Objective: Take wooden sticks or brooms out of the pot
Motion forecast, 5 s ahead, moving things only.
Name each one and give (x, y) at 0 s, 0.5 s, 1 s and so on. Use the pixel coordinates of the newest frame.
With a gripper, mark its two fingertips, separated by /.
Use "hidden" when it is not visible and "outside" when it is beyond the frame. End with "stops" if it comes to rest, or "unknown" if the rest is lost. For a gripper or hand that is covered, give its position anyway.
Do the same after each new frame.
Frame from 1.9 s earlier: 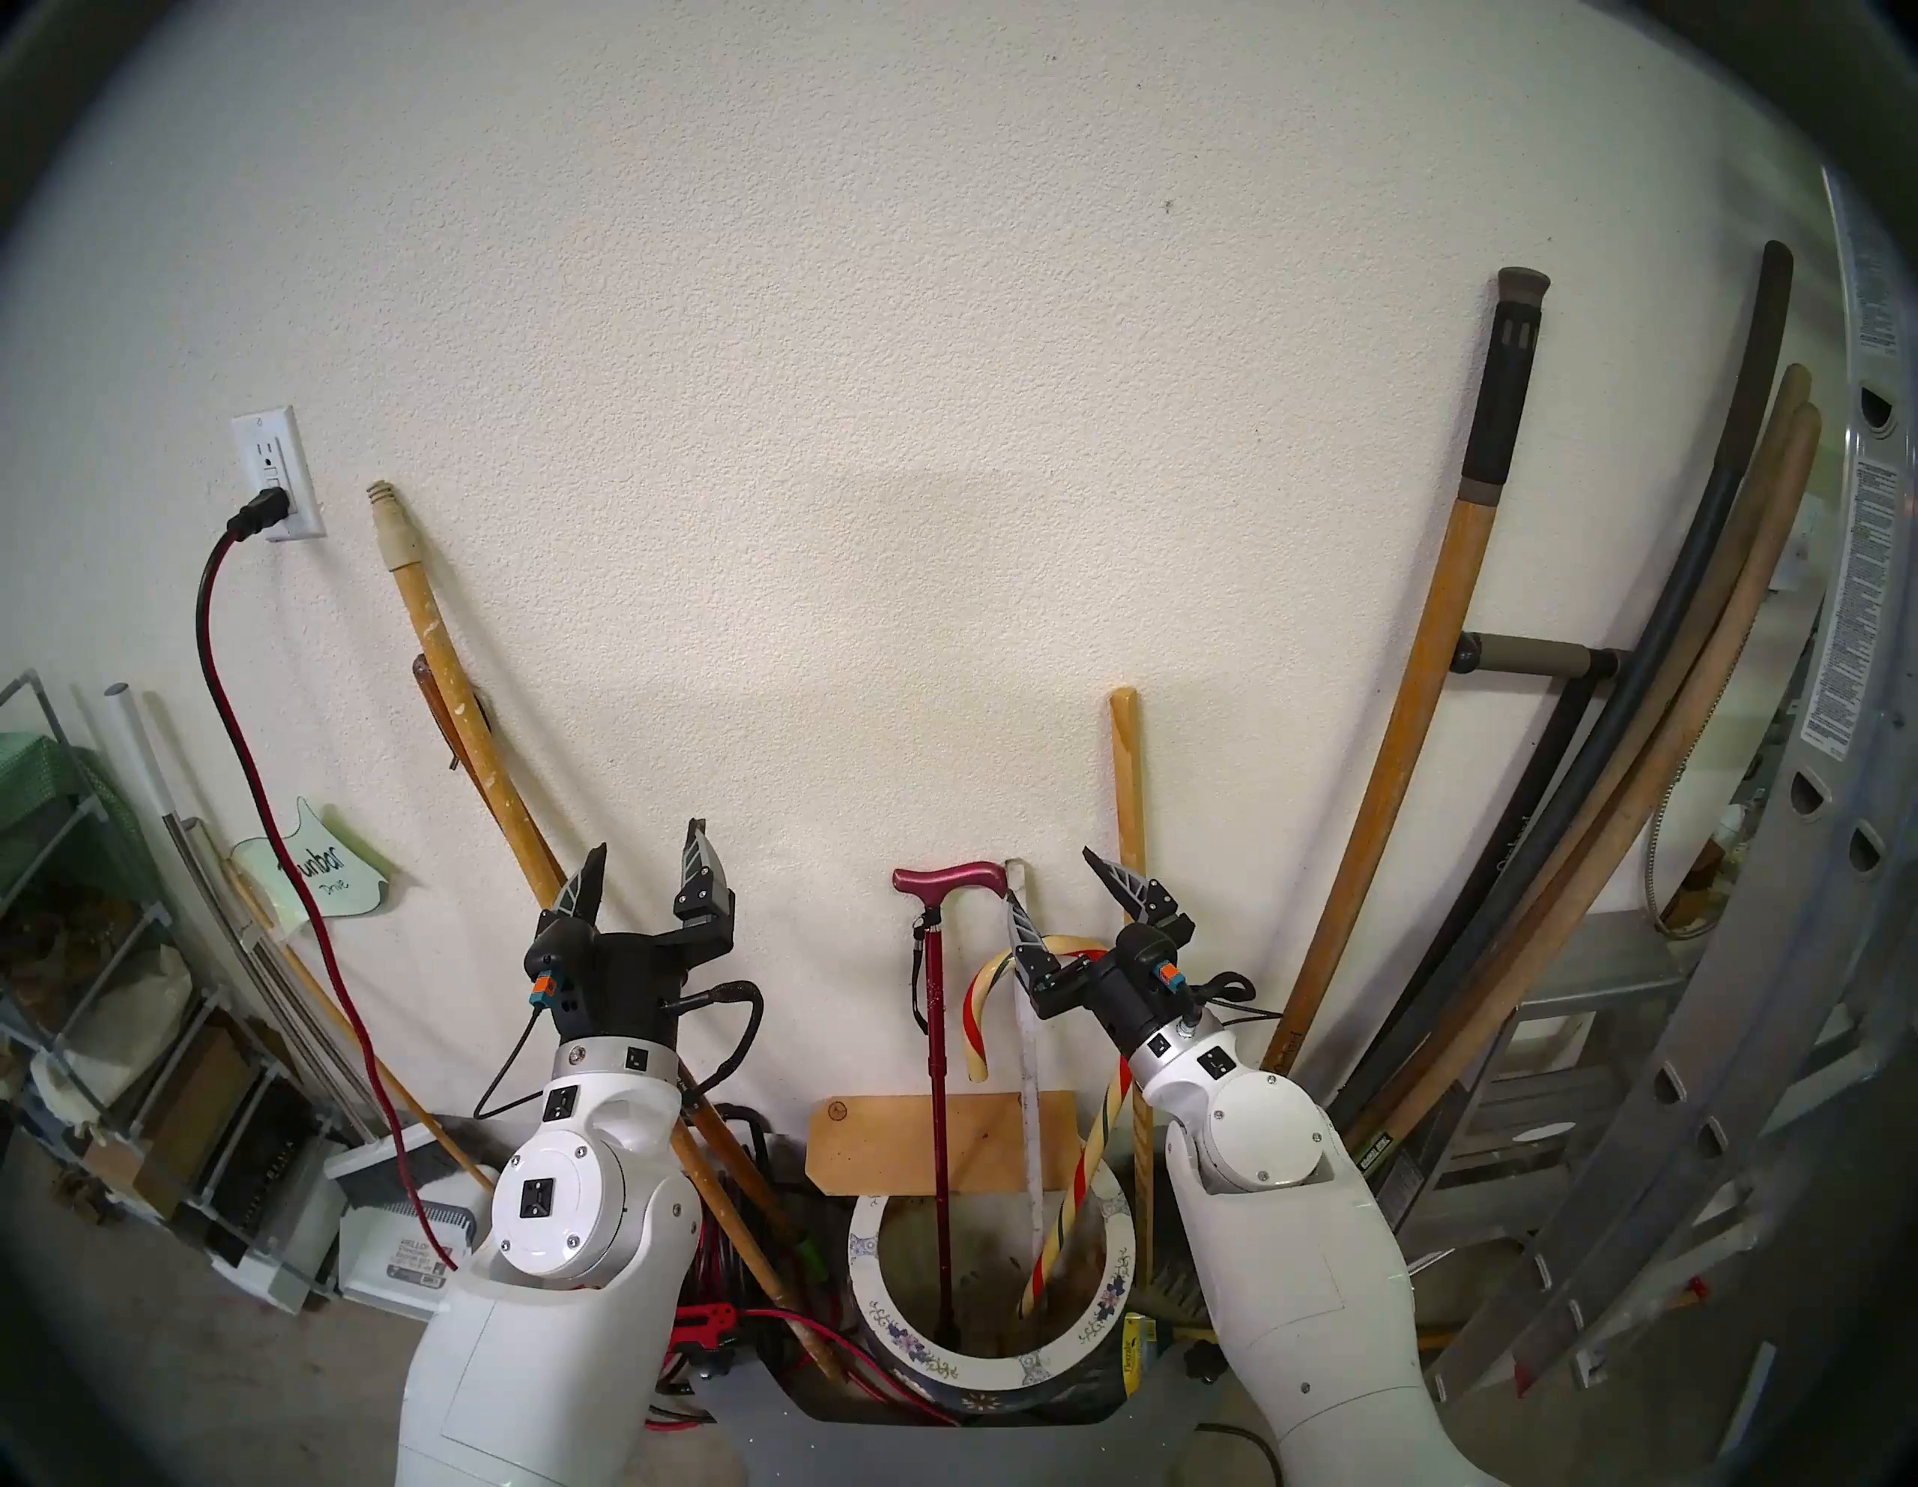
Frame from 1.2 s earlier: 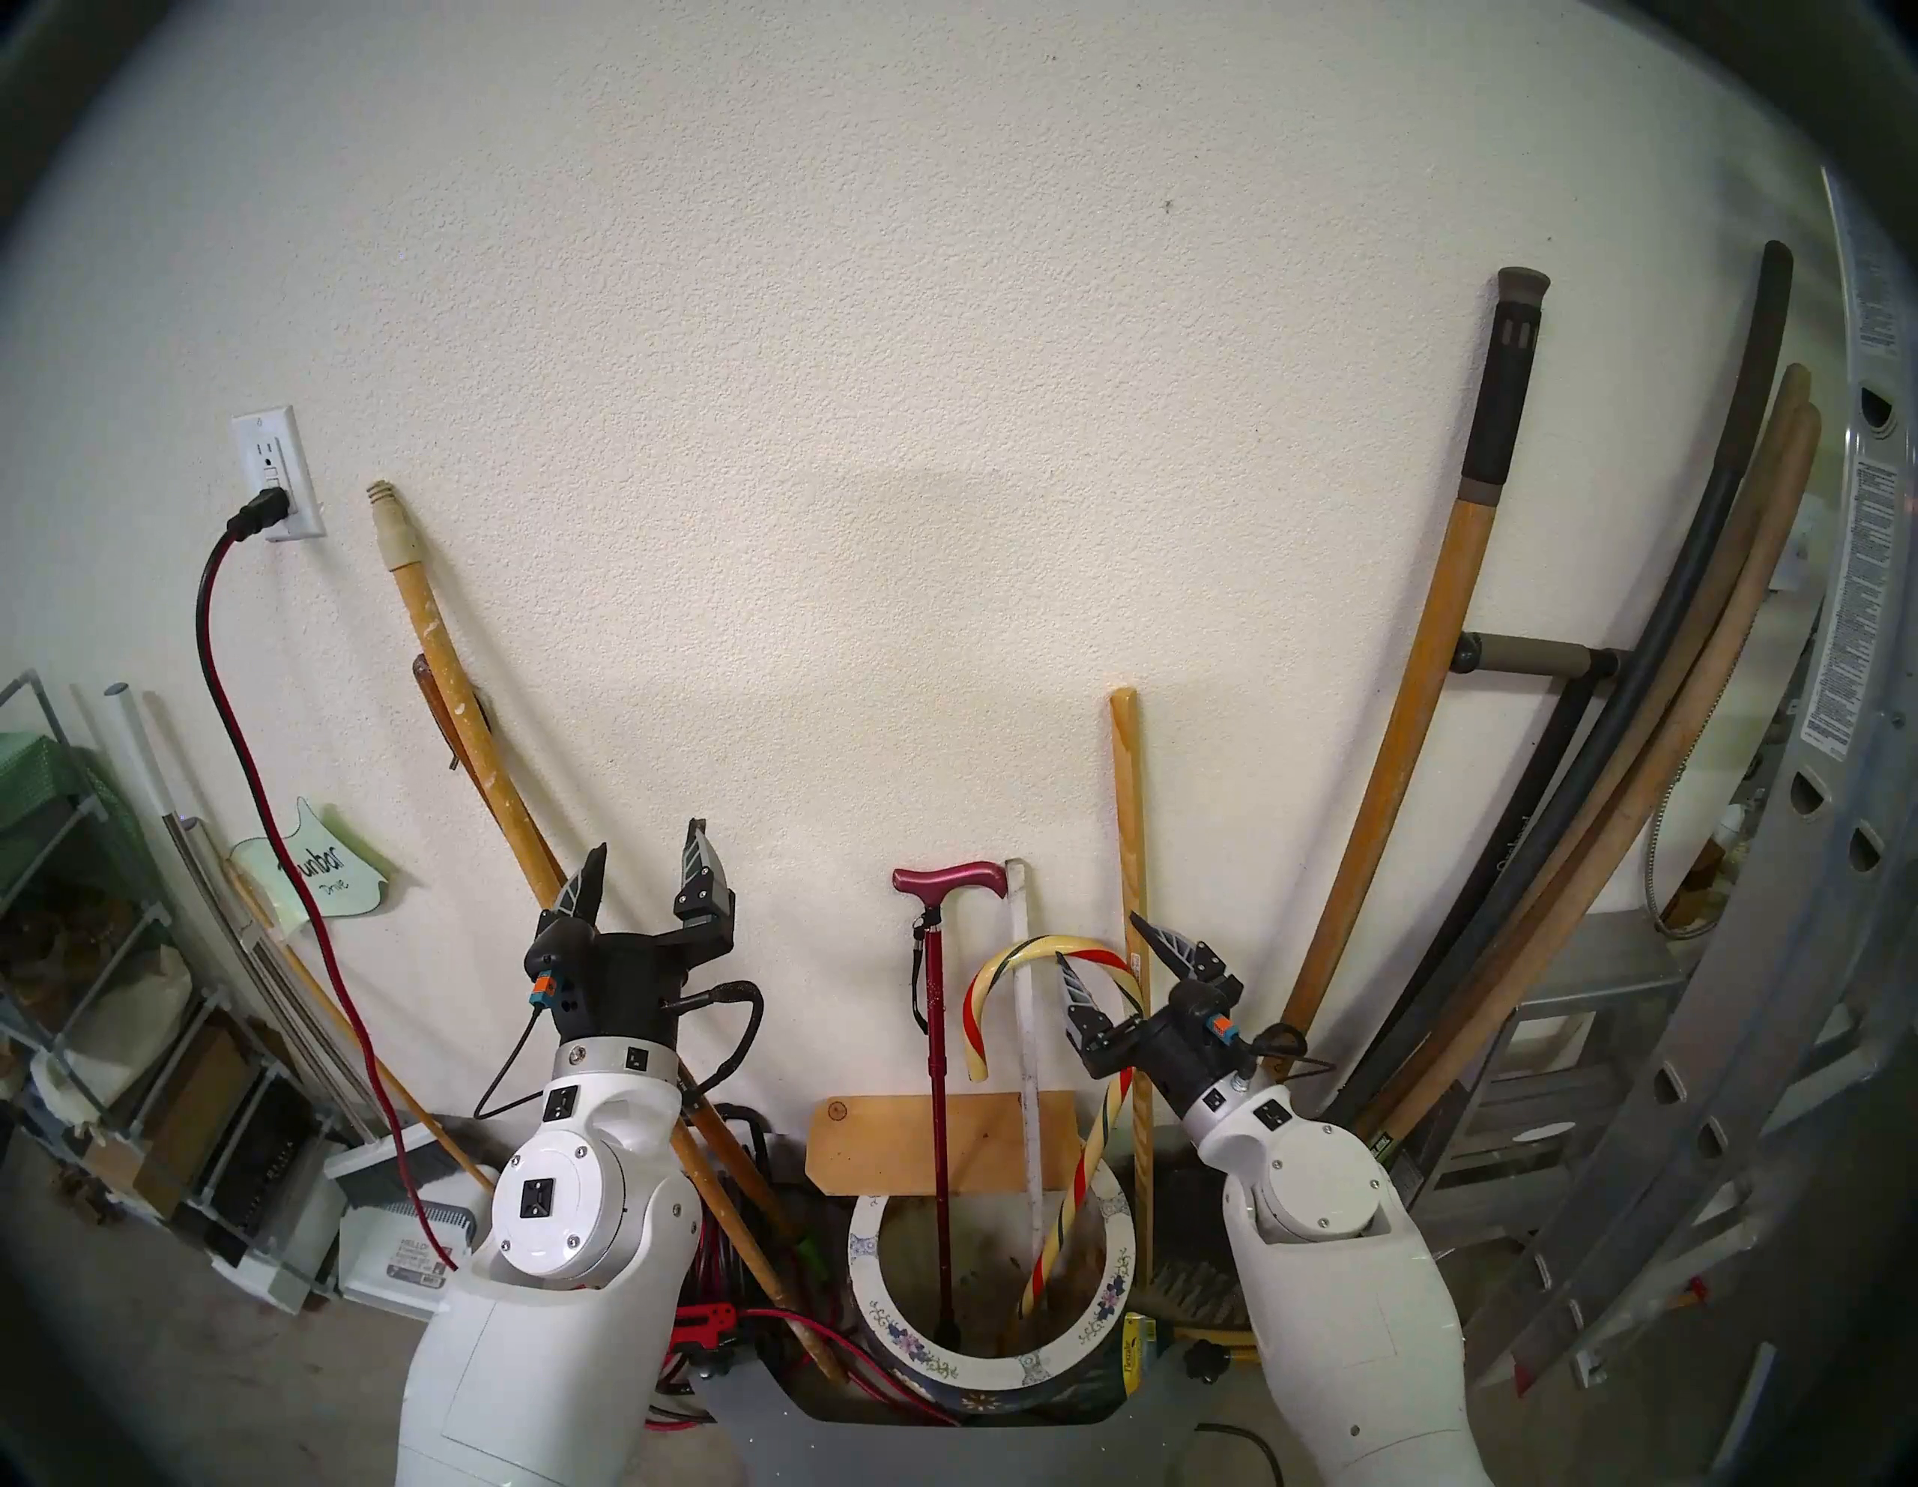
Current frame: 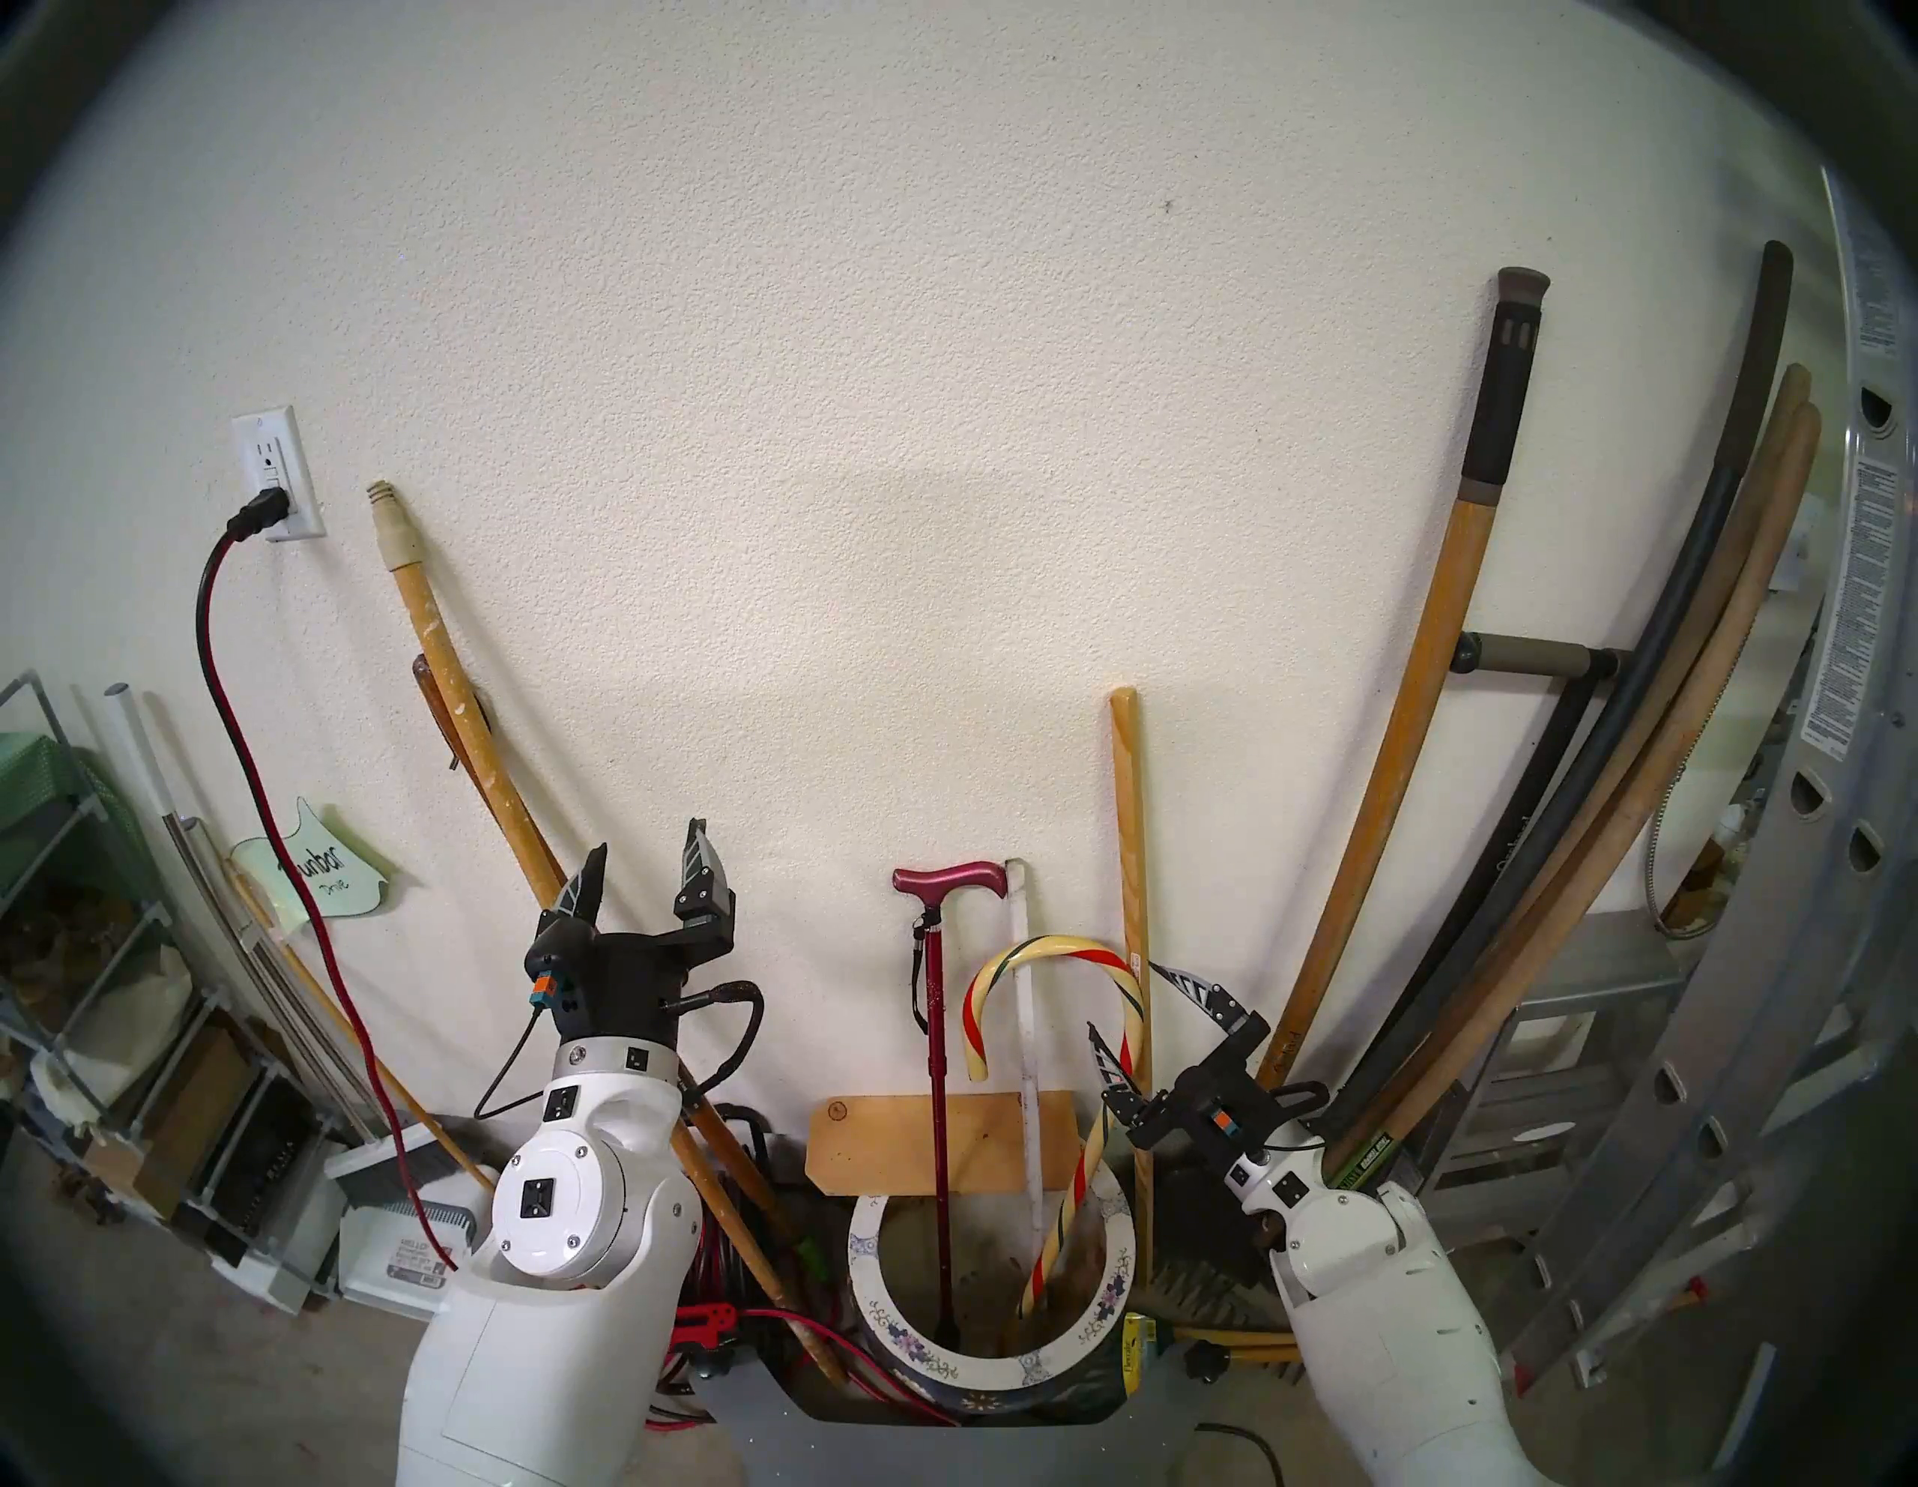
striped hooked cane: (1082, 1097) (1082, 1097) (1082, 1097) (1081, 1097) (1079, 1097) (1072, 1092) (1063, 1094) (1065, 1100) (1072, 1063) (1081, 995) (1100, 923)
robot's right gripper: (1150, 963)/(1089, 1022) (1124, 935)/(1071, 997) (1112, 929)/(1071, 991) (1097, 909)/(1062, 970) (1086, 891)/(1055, 951) (1083, 894)/(1054, 954) (1068, 921)/(1060, 939) (1053, 938)/(1049, 948) (1093, 908)/(1088, 917) (1116, 795)/(1109, 803) (1148, 701)/(1140, 709)

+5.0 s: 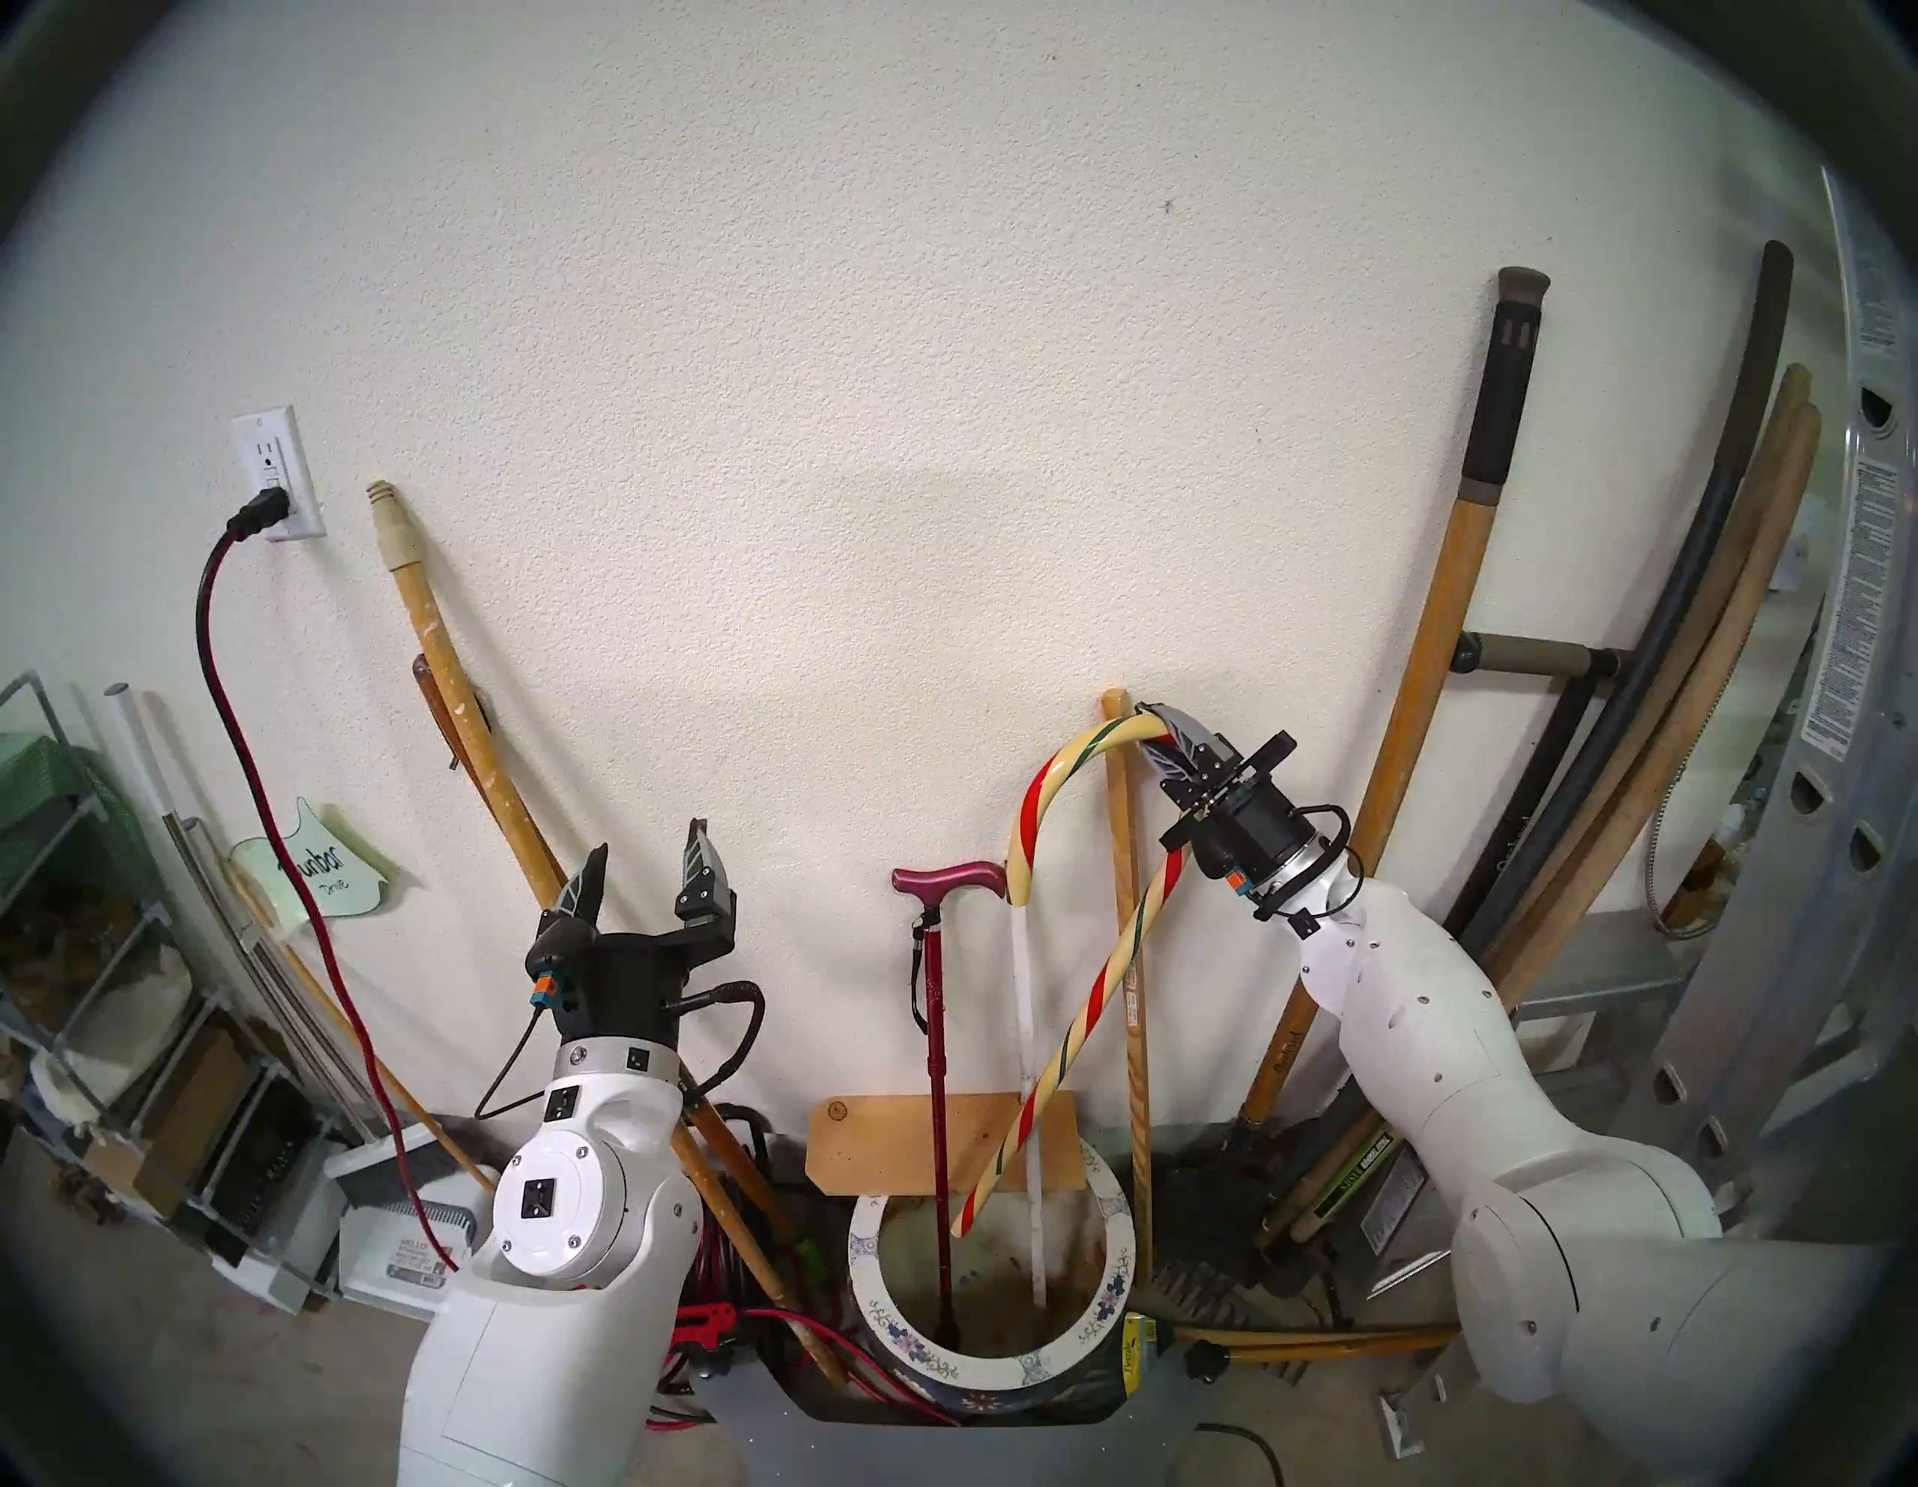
striped hooked cane: (1100, 923) (1136, 893) (1217, 848) (1308, 802) (1379, 795) (1369, 909) (1352, 1045) (1351, 1145) (1376, 1180) (1384, 1180) (1353, 1146)
short wooden stick: (1130, 977) (1118, 980) (1085, 983) stops
robot's right gripper: (1148, 701)/(1140, 709) (1214, 662)/(1204, 671) (1321, 621)/(1310, 629) (1422, 576)/(1409, 584) (1459, 567)/(1446, 576) (1405, 682)/(1396, 690) (1357, 812)/(1351, 821) (1339, 915)/(1333, 924) (1366, 924)/(1360, 933) (1375, 930)/(1371, 940) (1360, 883)/(1354, 892)

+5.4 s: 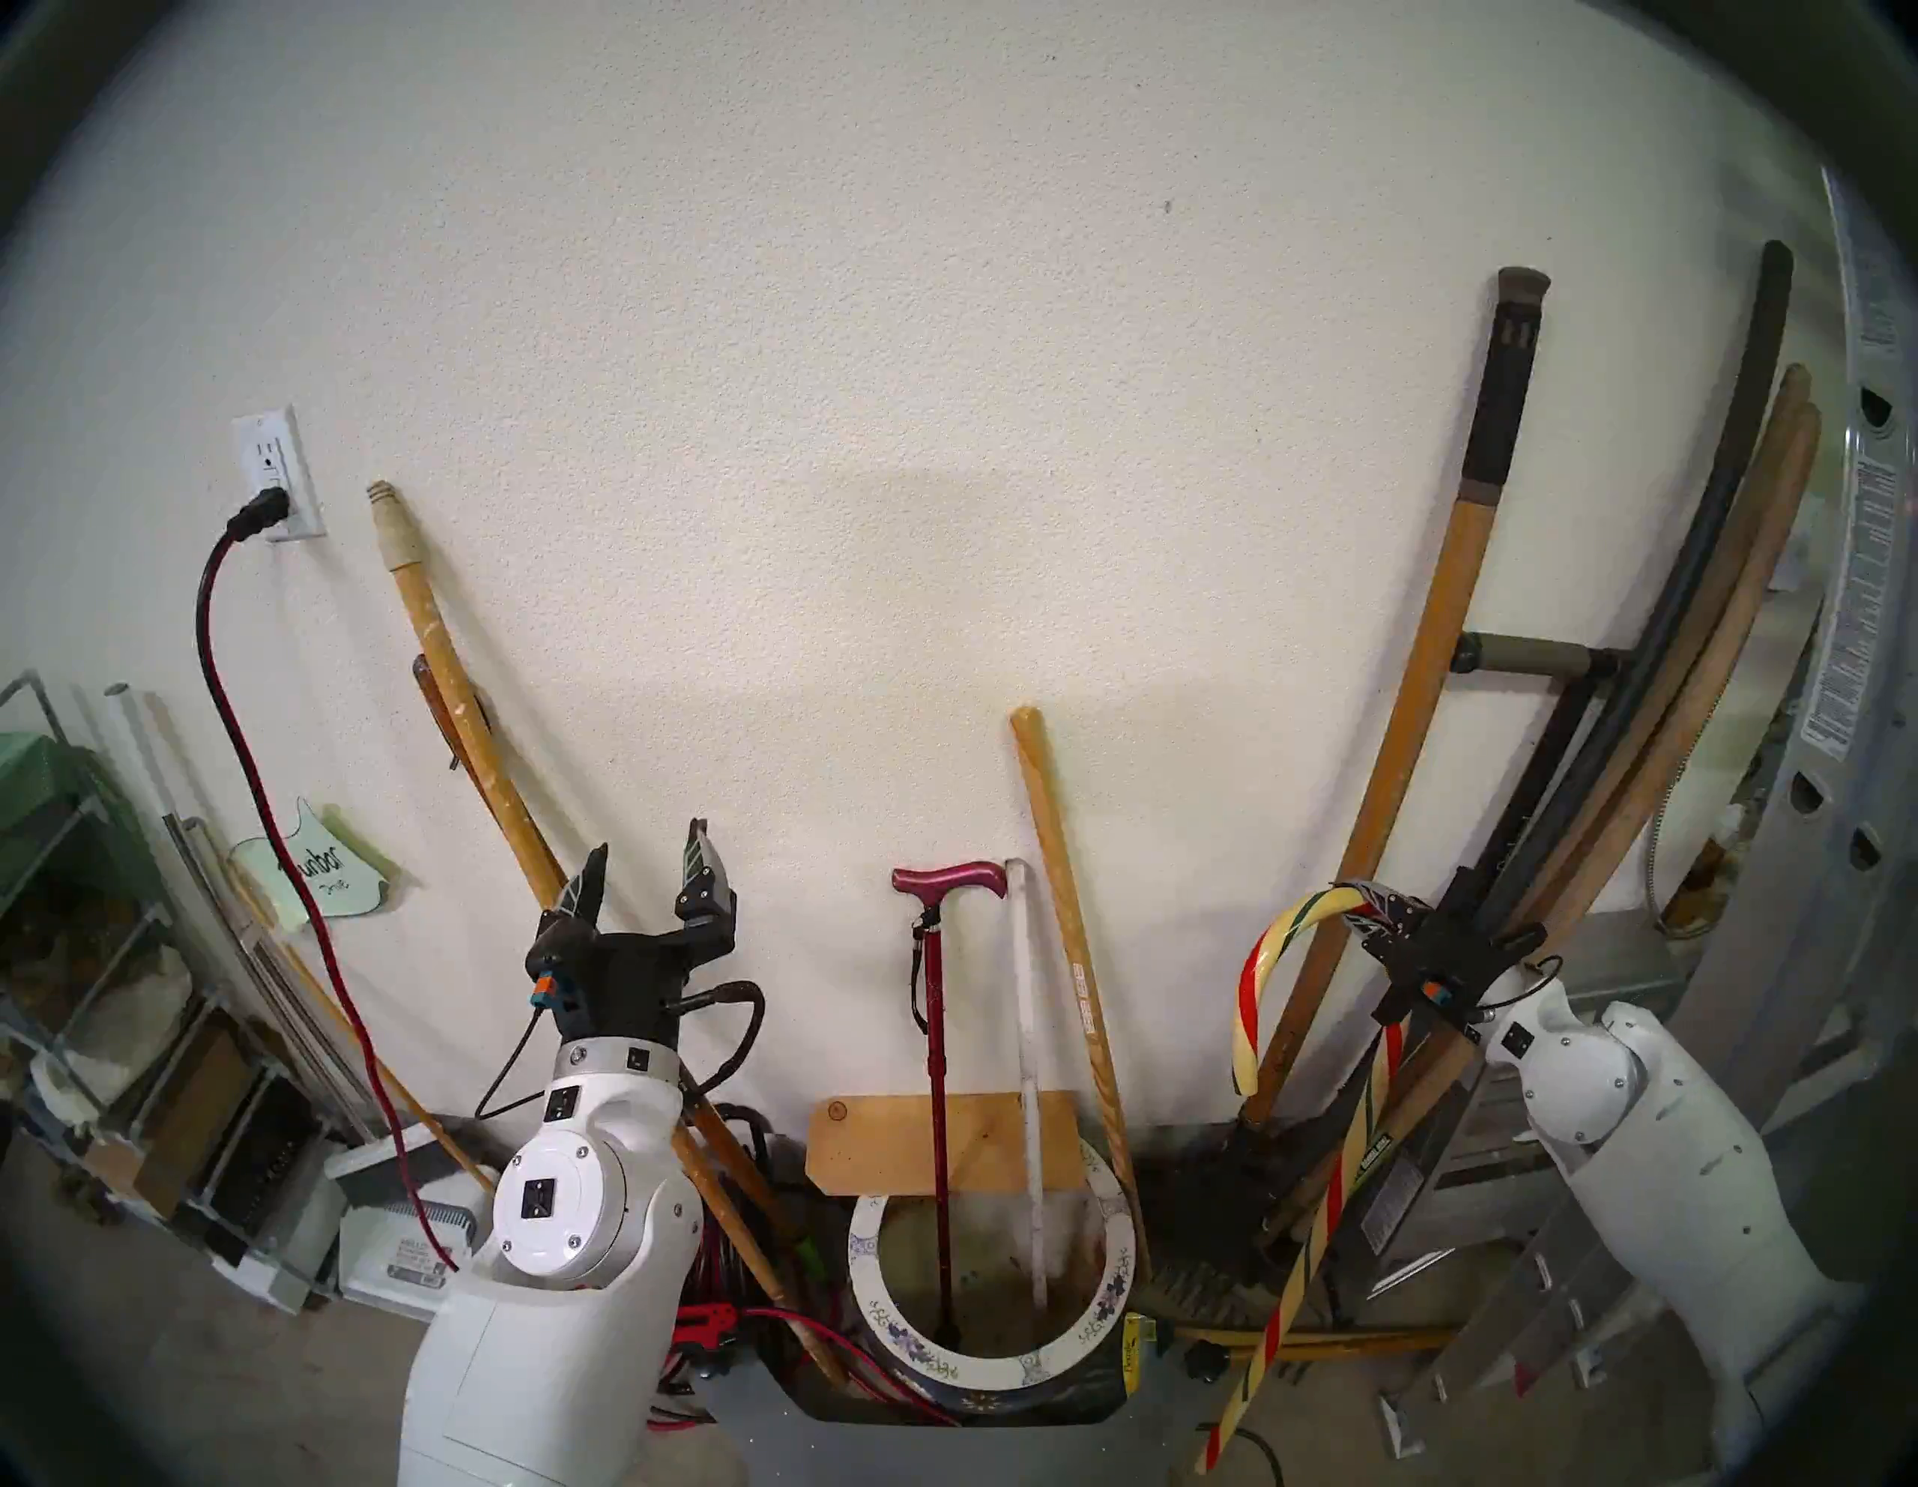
striped hooked cane: (1328, 1118) (1317, 1104) (1306, 1090) (1295, 1076) (1274, 1113) (1254, 1149) (1237, 1172) (1235, 1142) (1233, 1112) (1223, 1096) (1212, 1086)
robot's right gripper: (1340, 878)/(1335, 886) (1332, 879)/(1328, 887) (1334, 876)/(1329, 882) (1326, 879)/(1321, 886) (1287, 907)/(1283, 913) (1269, 942)/(1261, 960) (1279, 933)/(1254, 999) (1268, 966)/(1264, 977) (1265, 918)/(1261, 929) (1247, 864)/(1243, 874) (1240, 880)/(1238, 888)

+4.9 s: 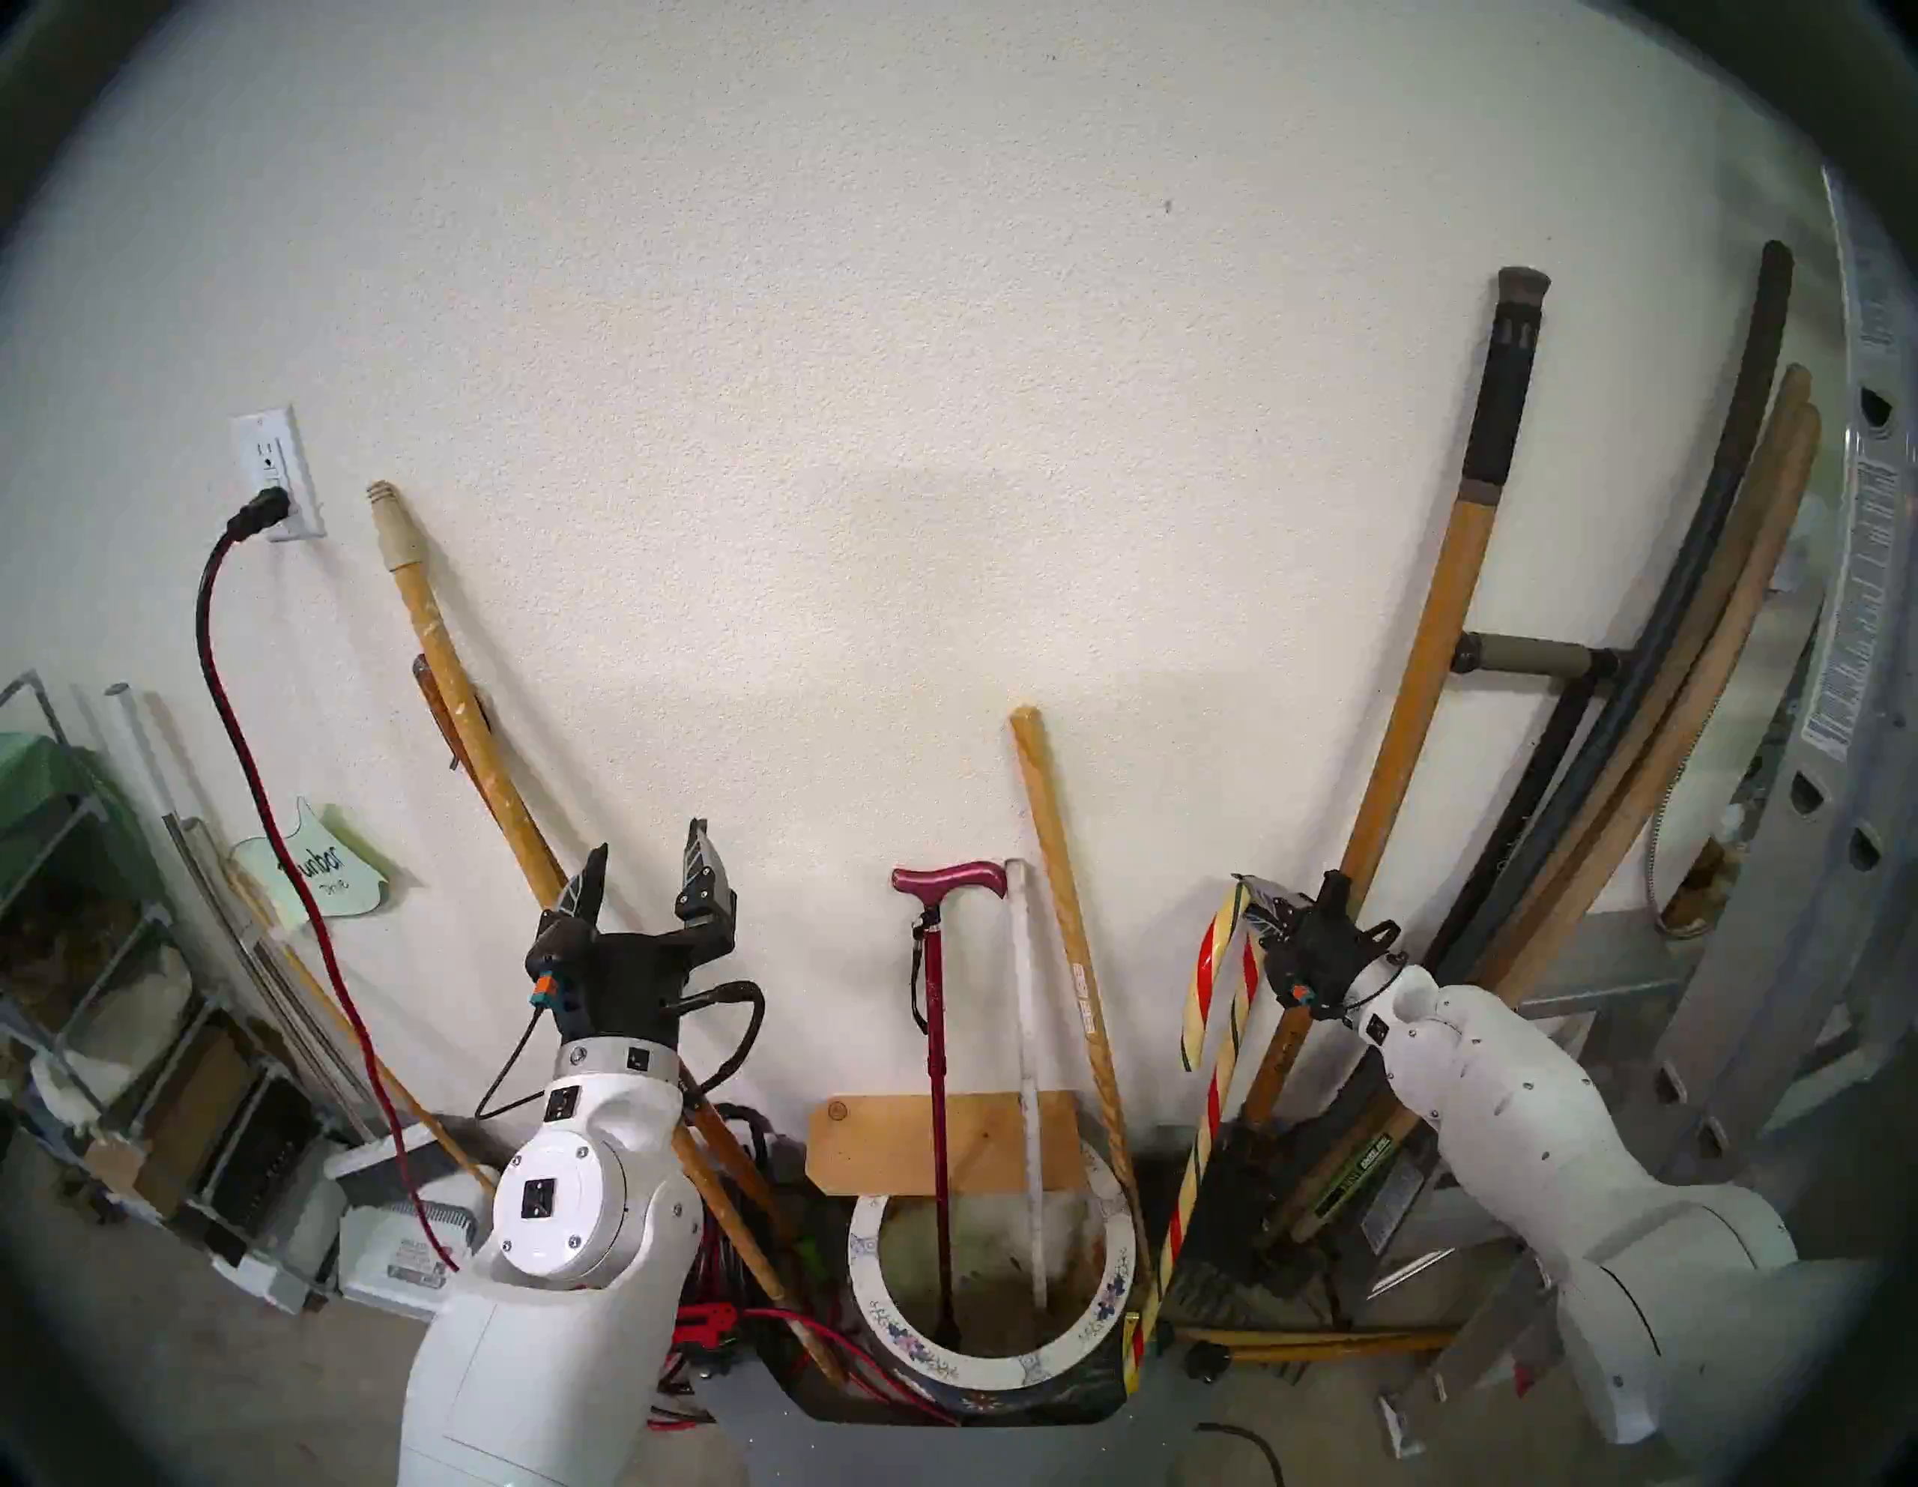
robot's left gripper: (604, 846)/(692, 820) (604, 846)/(692, 820) (604, 846)/(692, 820) (604, 846)/(692, 820) (604, 846)/(692, 820) (604, 846)/(692, 820) (604, 846)/(692, 820) (604, 846)/(692, 820) (604, 846)/(692, 820) (604, 846)/(692, 820) (663, 865)/(754, 855)
robot's right gripper: (1240, 878)/(1237, 887) (1248, 881)/(1245, 888) (1228, 916)/(1226, 923) (1213, 947)/(1212, 1007) (1216, 951)/(1219, 1014) (1218, 944)/(1208, 1012) (1222, 933)/(1191, 1003) (1220, 932)/(1165, 995) (1216, 943)/(1152, 995) stops

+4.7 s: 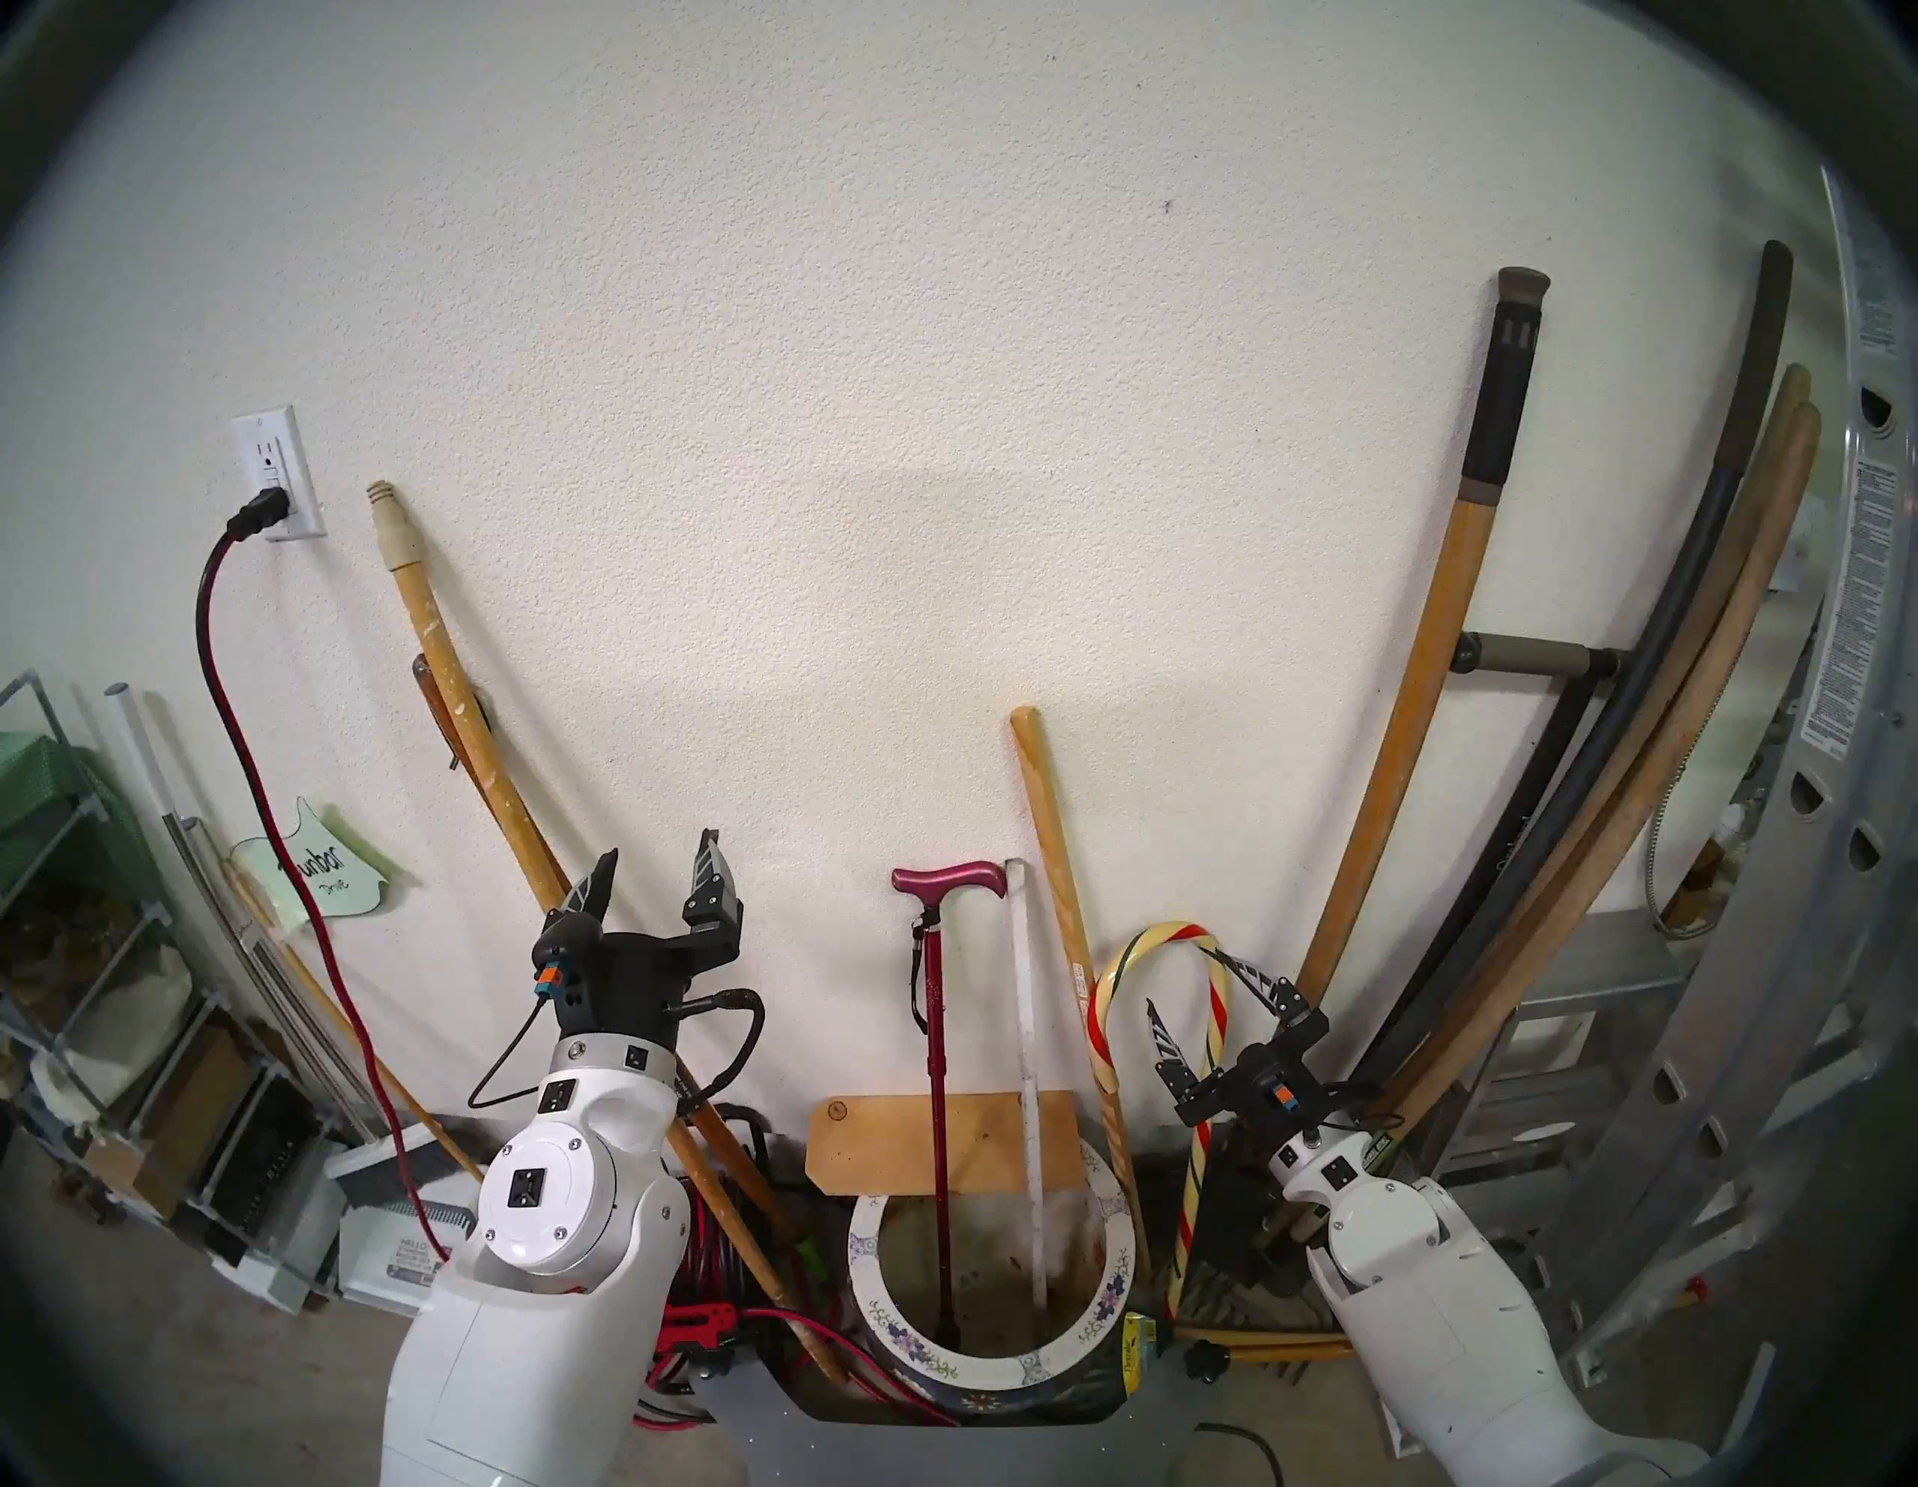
robot's left gripper: (614, 851)/(704, 829) (705, 871)/(793, 867) (773, 921)/(850, 920) (832, 945)/(904, 953) (837, 961)/(906, 976) (870, 957)/(937, 977) (887, 954)/(951, 974) (893, 945)/(957, 964) stops

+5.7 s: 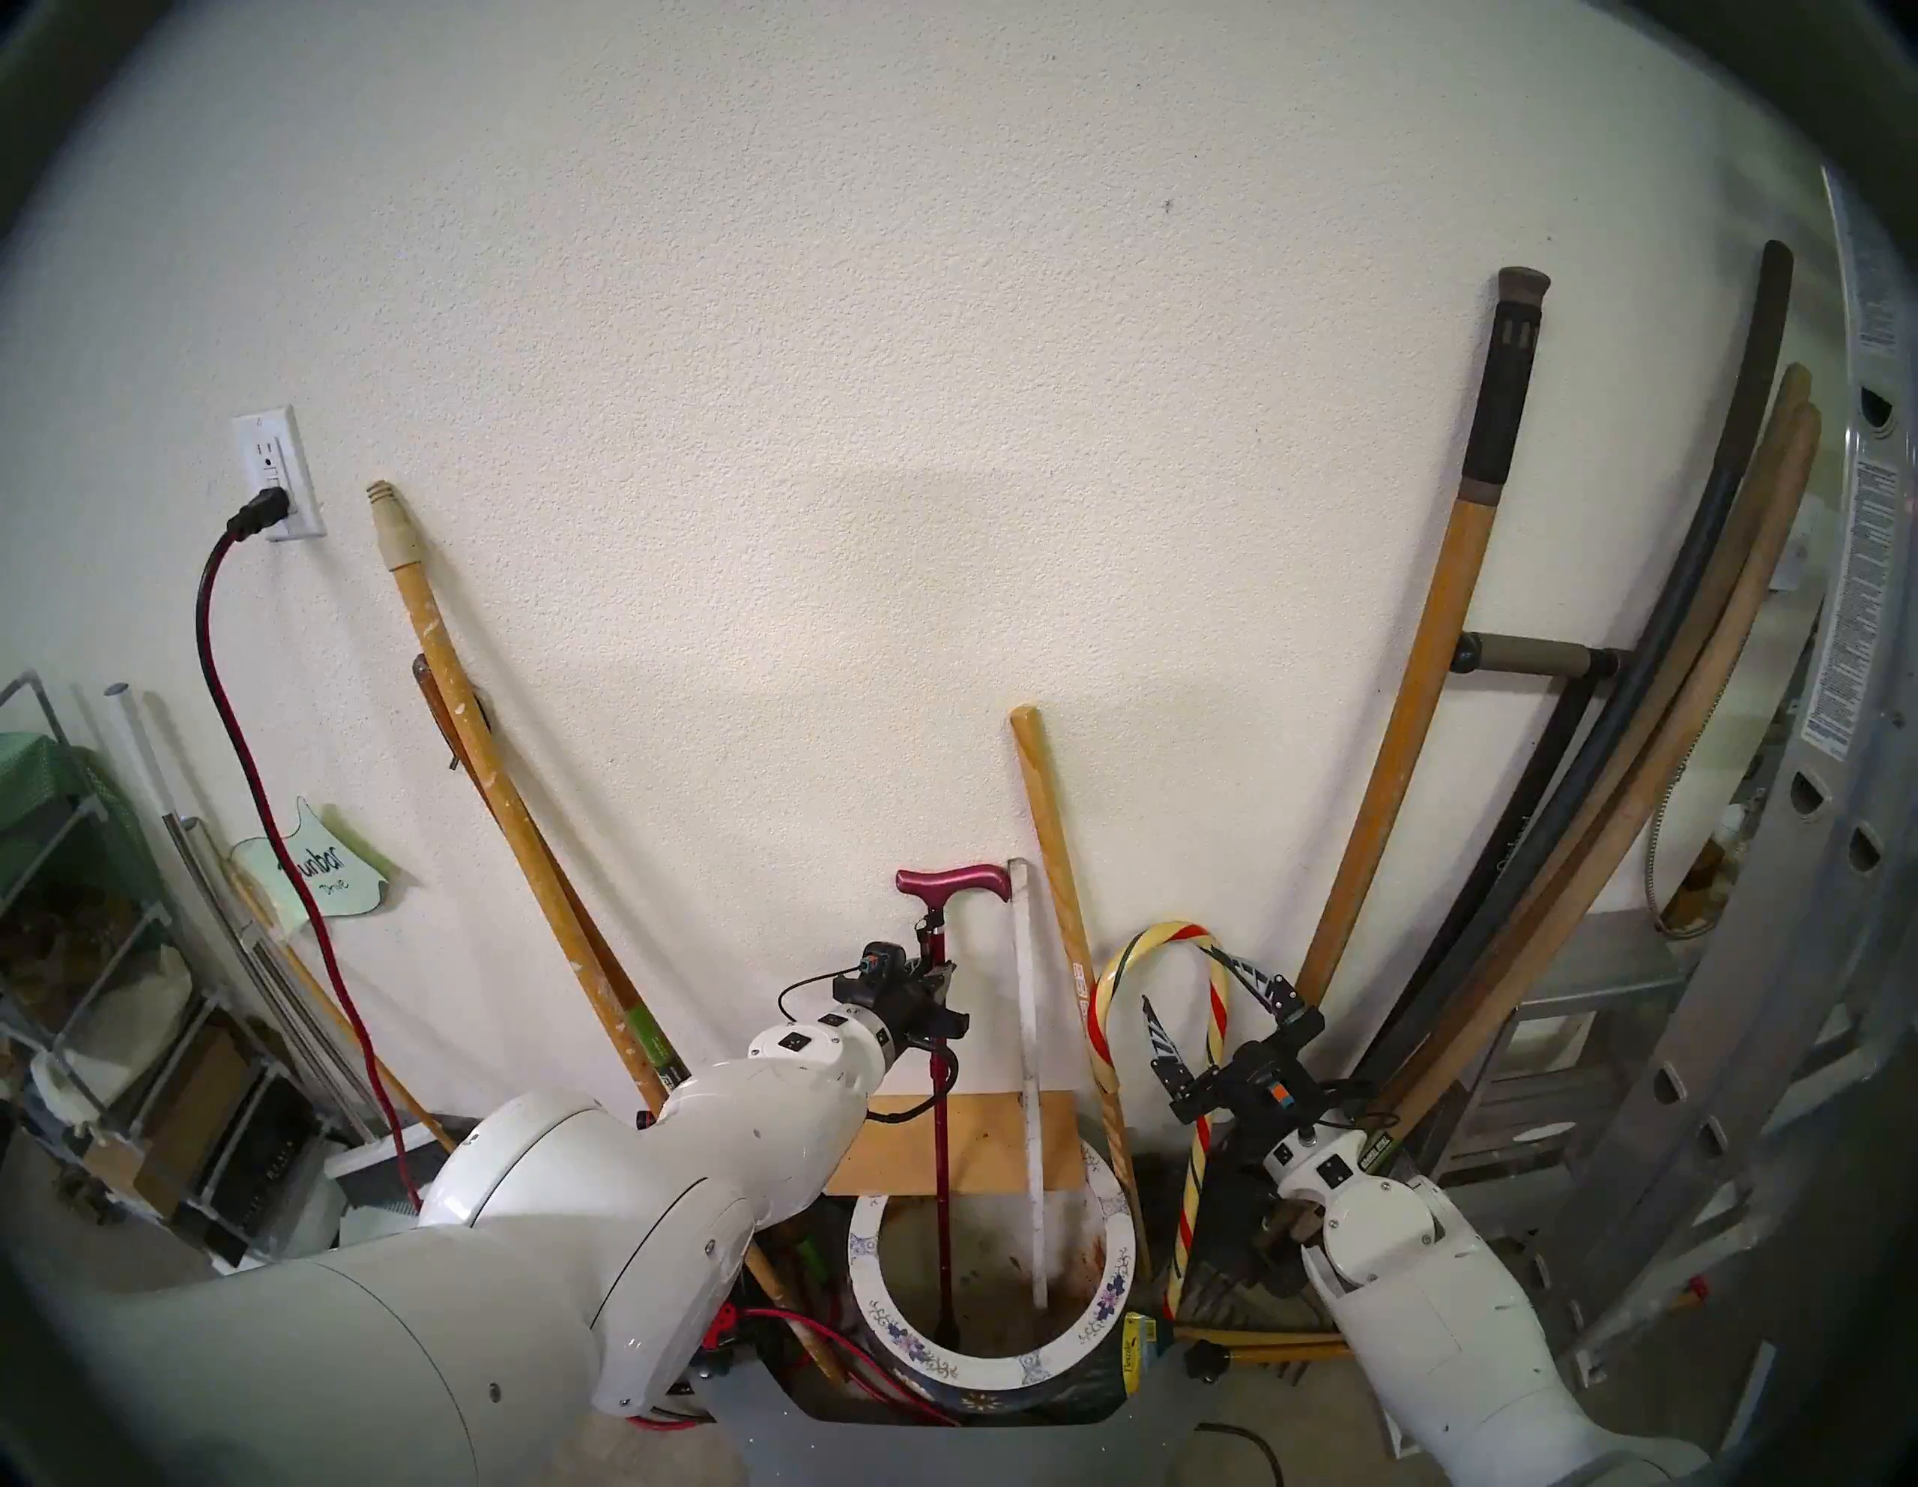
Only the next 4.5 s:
maroon walking cane: (941, 1064) (917, 1072) (895, 1050) (879, 983) (864, 901) (846, 820) (809, 745) (776, 714) (749, 711) (734, 735)
flat wooden board: (944, 1142) (944, 1142) (944, 1142) (944, 1142) (945, 1141) (947, 1130) (947, 1100) (938, 1088) (889, 1144) (848, 1175)
robot's left gripper: (935, 955)/(948, 958) (911, 964)/(924, 967) (867, 962)/(880, 964) (862, 871)/(875, 875) (848, 761)/(862, 766) (828, 662)/(843, 667) (796, 591)/(813, 598) (766, 594)/(784, 602) (730, 593)/(748, 601) (718, 620)/(736, 627)

